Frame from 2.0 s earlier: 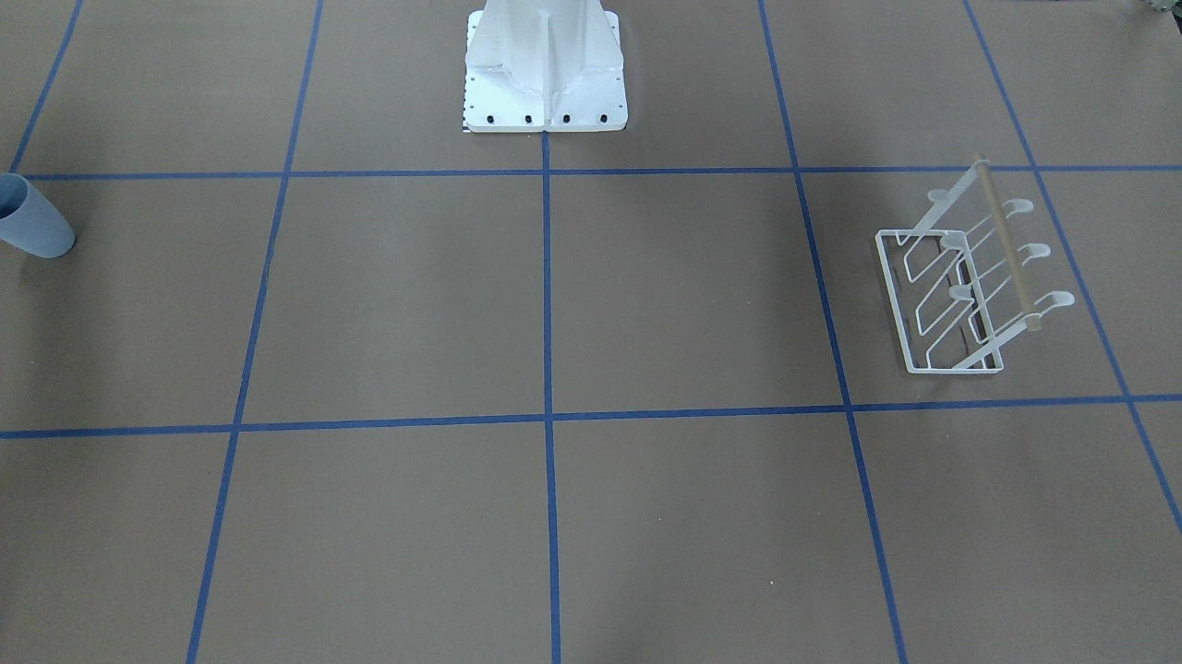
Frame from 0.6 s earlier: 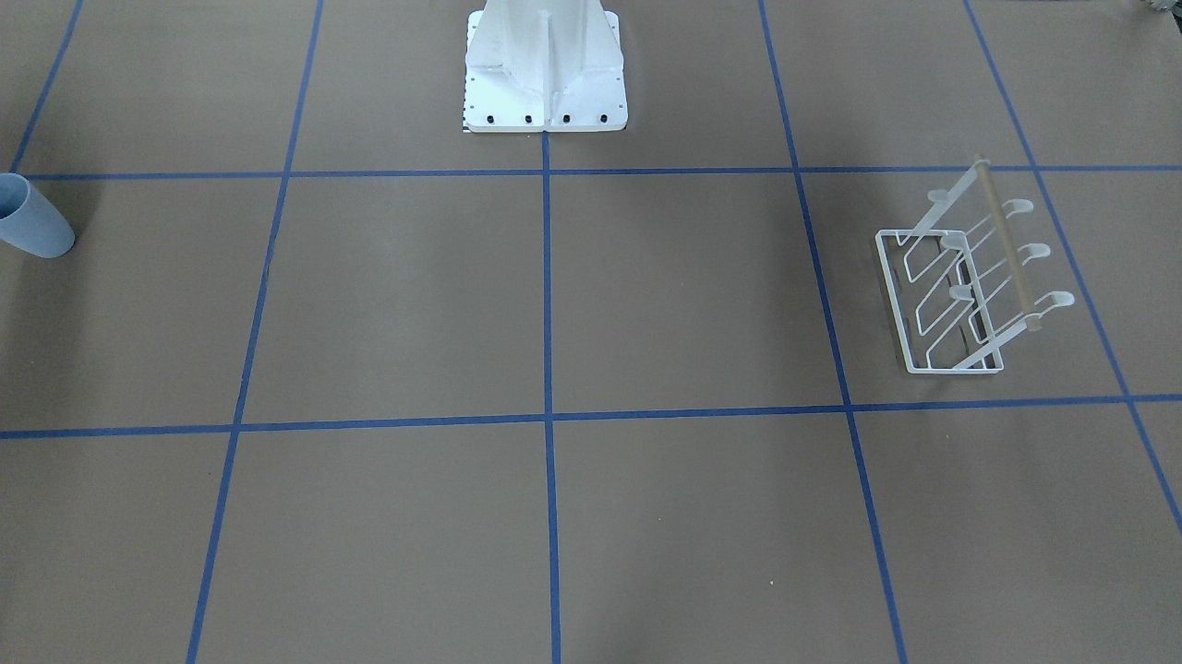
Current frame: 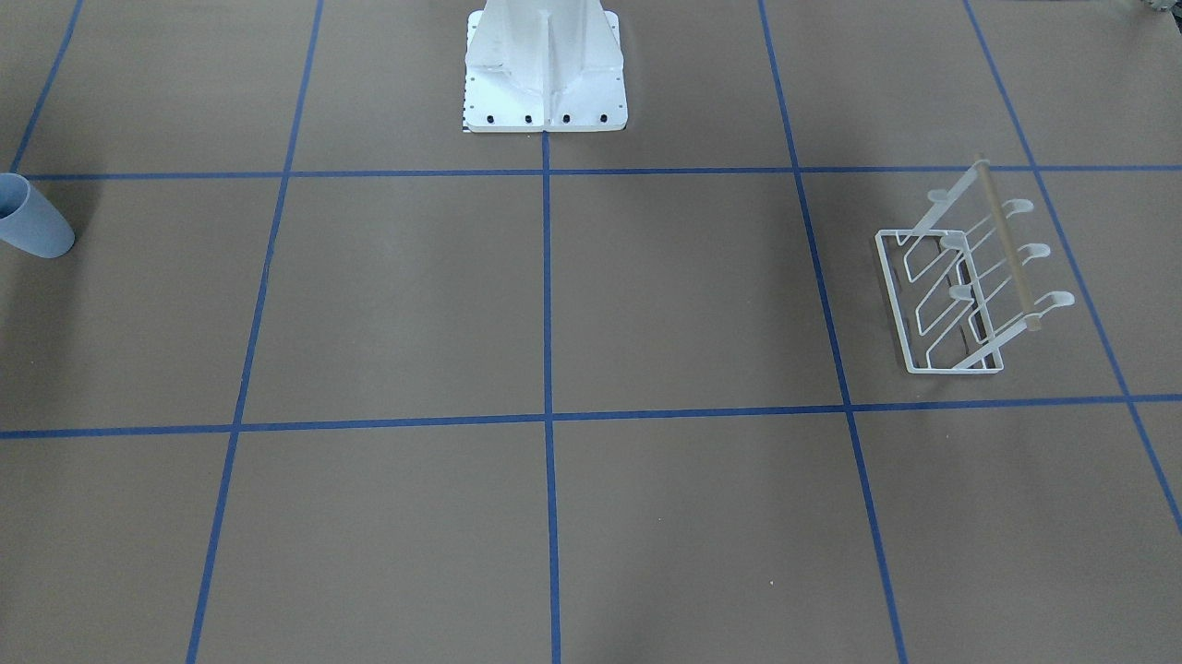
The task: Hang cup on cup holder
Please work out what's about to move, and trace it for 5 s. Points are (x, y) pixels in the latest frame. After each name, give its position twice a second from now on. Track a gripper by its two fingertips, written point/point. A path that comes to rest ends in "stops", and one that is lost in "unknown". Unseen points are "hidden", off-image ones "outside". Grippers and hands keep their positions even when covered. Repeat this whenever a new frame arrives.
robot's right gripper: outside outside outside outside outside outside outside (8, 197)/outside (20, 201)/outside outside outside

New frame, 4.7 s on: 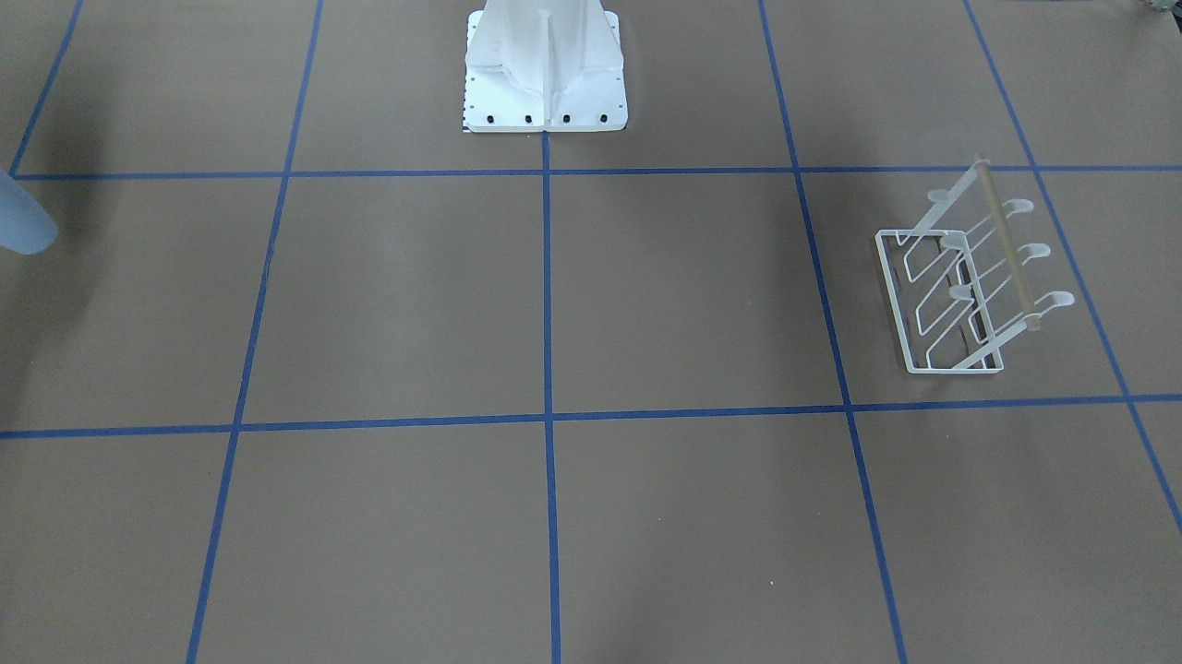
light blue cup: (11, 210) (72, 226) (133, 242) (193, 257) (279, 208) (334, 167) (362, 139) (417, 98) (477, 56) (504, 31) (513, 15)
robot's left gripper: outside outside outside/(1147, 257) (1082, 268)/(1035, 256) (932, 251)/(890, 232) (793, 221)/(754, 192) (732, 207)/(697, 176) (687, 179)/(661, 152) (635, 115)/(635, 84) (607, 59)/(626, 24) (591, 32)/outside
robot's right gripper: outside outside (14, 262)/(11, 262) (152, 251)/(150, 251) (251, 216)/(249, 216) (309, 151)/(307, 151) (342, 130)/(340, 130) (416, 109)/(414, 110) (469, 44)/(468, 46) (486, 14)/(486, 15) outside

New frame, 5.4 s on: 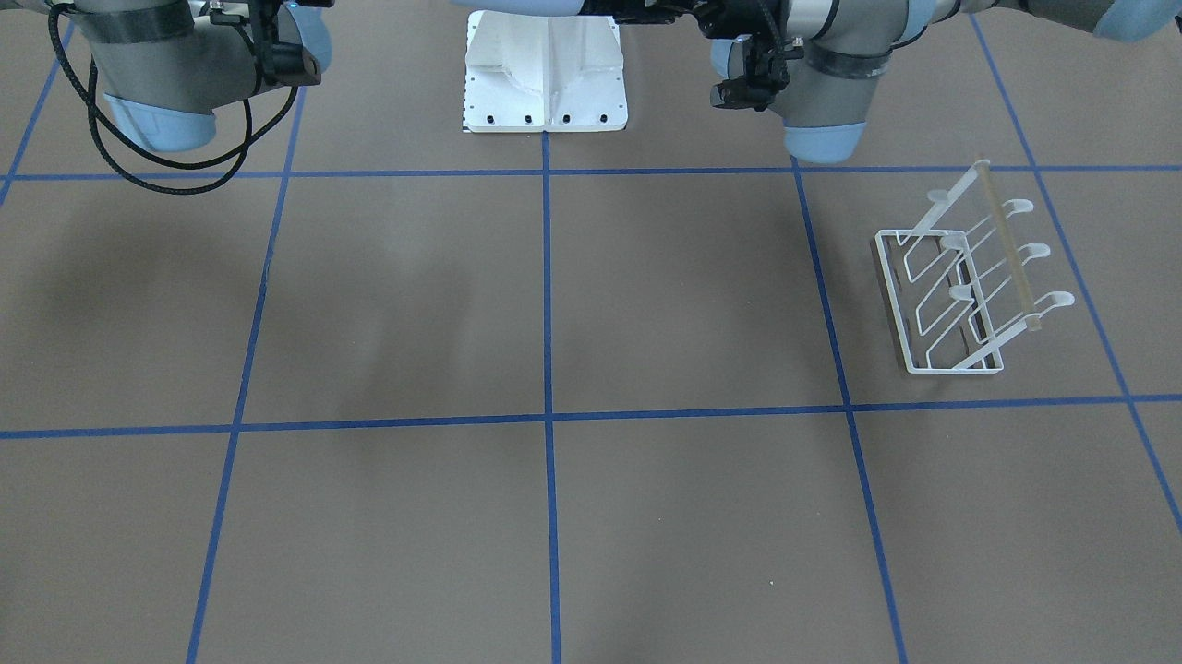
light blue cup: (521, 2) (531, 1) hidden hidden hidden hidden hidden hidden (602, 24) (668, 112) (740, 208)
robot's left gripper: (575, 6)/outside outside outside outside outside outside outside outside (614, 16)/outside (688, 133)/(702, 103) (765, 232)/(758, 209)
robot's right gripper: outside outside outside outside outside outside outside outside/(466, 25) (358, 106)/(368, 145) (174, 251)/(172, 286) outside

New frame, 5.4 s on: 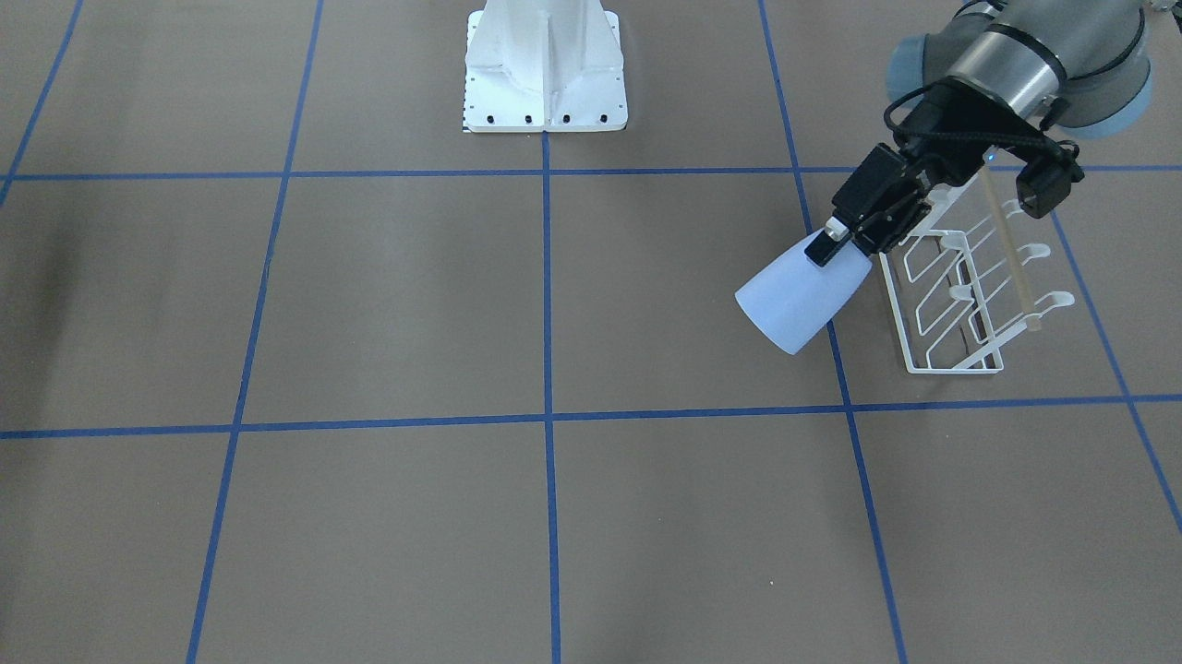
light blue cup: (803, 293) (873, 282) (943, 270) (979, 268) (980, 278) (981, 287) (977, 297) (973, 306) (966, 306) (958, 304) (951, 303)
robot's left gripper: (867, 286)/(840, 272) (982, 294)/(932, 288) (1021, 244)/(962, 242) (1026, 251)/(967, 250) (1030, 258)/(970, 258) (1027, 269)/(969, 269) (1020, 275)/(964, 276) (1019, 291)/(965, 292) (1006, 291)/(954, 290) (997, 291)/(946, 290) (994, 291)/(942, 290)

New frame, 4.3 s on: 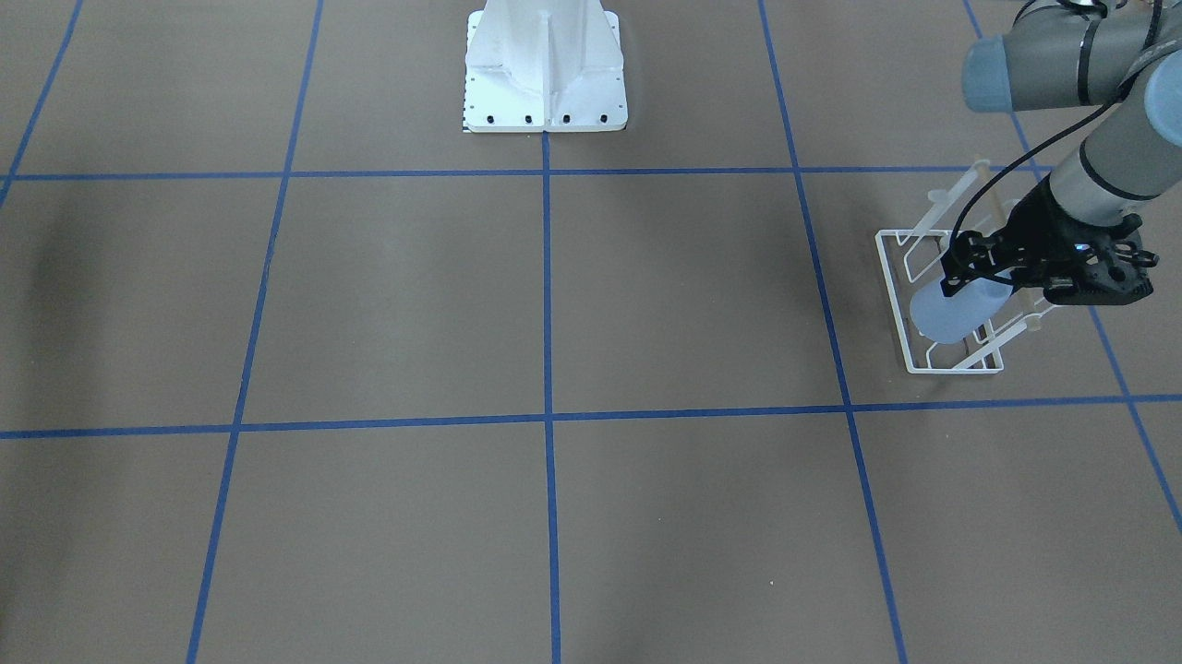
light blue cup: (960, 304) (954, 303) (945, 306) (933, 311) stops
robot's left gripper: (1001, 291)/(949, 290) (995, 291)/(943, 290) (993, 291)/(941, 290) (1005, 289)/(936, 287) (1002, 280)/(931, 276) (1086, 282)/(1008, 272) outside/(1145, 278) outside outside outside outside

